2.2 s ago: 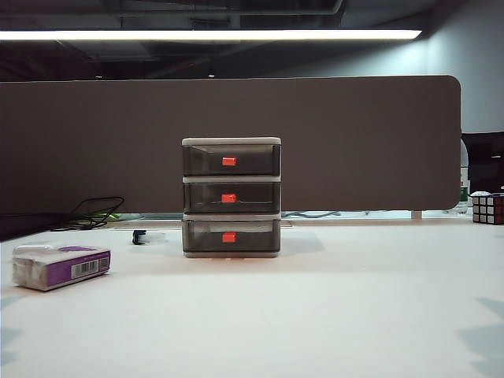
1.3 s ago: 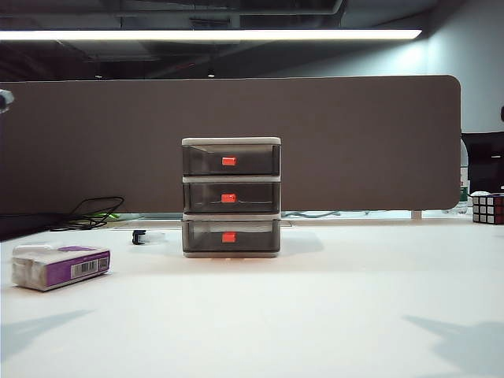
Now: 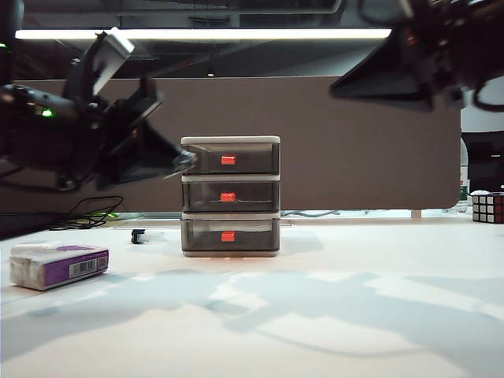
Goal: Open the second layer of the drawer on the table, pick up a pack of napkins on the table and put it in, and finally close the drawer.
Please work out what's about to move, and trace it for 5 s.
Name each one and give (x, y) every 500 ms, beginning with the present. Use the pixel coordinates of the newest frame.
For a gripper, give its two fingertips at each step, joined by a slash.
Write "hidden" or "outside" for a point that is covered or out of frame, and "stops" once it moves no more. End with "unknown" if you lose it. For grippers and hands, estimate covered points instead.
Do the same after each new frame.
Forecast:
robot's left gripper: (184, 164)/(188, 161) (219, 162)/(222, 161) (218, 189)/(251, 190) (217, 192)/(247, 190) (214, 195)/(244, 194) (207, 194)/(236, 192) (216, 197)/(244, 195) (229, 197)/(230, 197) (227, 200)/(228, 200) (228, 200)/(230, 200) (210, 206)/(212, 206)
robot's right gripper: (333, 90)/(333, 90) (308, 100)/(308, 100) (306, 120)/(306, 120) (302, 137)/(302, 137) (302, 136)/(302, 136) (302, 136)/(302, 136) (302, 136)/(302, 136) (302, 136)/(302, 136) (272, 139)/(272, 139) (257, 149)/(257, 149) (248, 154)/(248, 154)

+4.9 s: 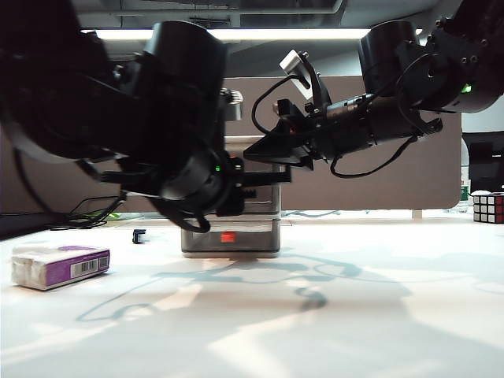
purple and white napkin pack: (61, 267) (61, 267) (61, 267) (61, 267) (61, 267) (61, 267) (61, 267) (61, 267) (61, 267) (85, 240) (125, 195)
translucent second drawer with red handle: (230, 197) (218, 200) (214, 204) stops
three-tier plastic drawer cabinet: (231, 197) (222, 197) (217, 198) stops
robot's left gripper: (223, 203)/(225, 203) (201, 213)/(203, 213) (215, 223)/(217, 223) (154, 206)/(182, 203) (20, 235)/(50, 251) (16, 204)/(67, 220) (37, 249)/(79, 248) (47, 256)/(84, 258) (50, 262)/(84, 266) (76, 265)/(95, 269) (116, 189)/(135, 193)
robot's right gripper: (249, 155)/(249, 155) (244, 154)/(244, 154) (238, 154)/(238, 154) (240, 154)/(240, 154) (236, 155)/(236, 155) (236, 158)/(236, 158) stops

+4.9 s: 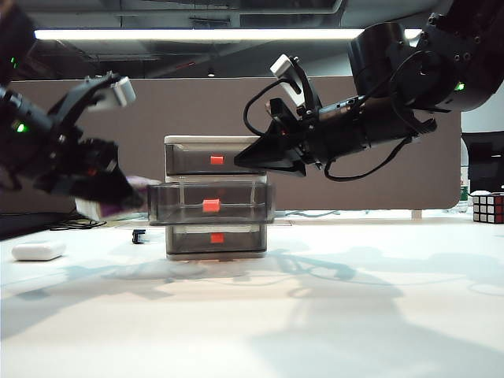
purple and white napkin pack: (119, 198) (158, 180) (197, 161) (213, 184) (212, 202) (211, 204) (210, 203) (208, 201) stops
robot's left gripper: (118, 201)/(137, 205) (156, 172)/(172, 172) (207, 156)/(223, 158) (204, 169)/(228, 173) (214, 160)/(237, 163) (199, 132)/(201, 130) (202, 211)/(202, 210) (208, 204)/(209, 204) (204, 179)/(204, 180) (210, 178)/(210, 179) (205, 196)/(205, 196)
robot's right gripper: (236, 161)/(236, 161) (236, 164)/(236, 164) (236, 165)/(236, 165) (239, 157)/(239, 157) (237, 156)/(237, 156) (229, 93)/(229, 93) (223, 108)/(223, 108) (228, 128)/(228, 128) (232, 135)/(232, 135) stops

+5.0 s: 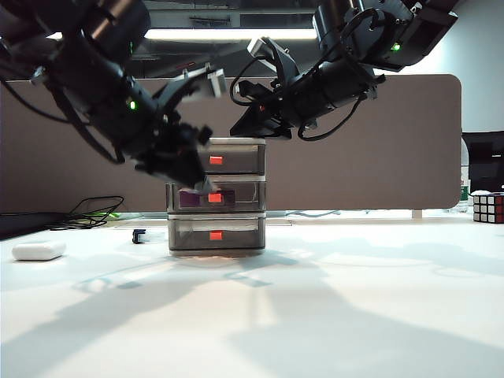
robot's left gripper: (209, 189)/(209, 189) (195, 184)/(195, 184) (104, 110)/(105, 110) (13, 97)/(14, 97) (0, 125)/(1, 124) outside outside outside outside outside outside
robot's right gripper: (232, 136)/(232, 136) (230, 134)/(230, 134) (274, 70)/(274, 70) (374, 98)/(374, 98) (424, 169)/(424, 169) (450, 169)/(450, 169) (495, 140)/(495, 140) outside outside outside outside

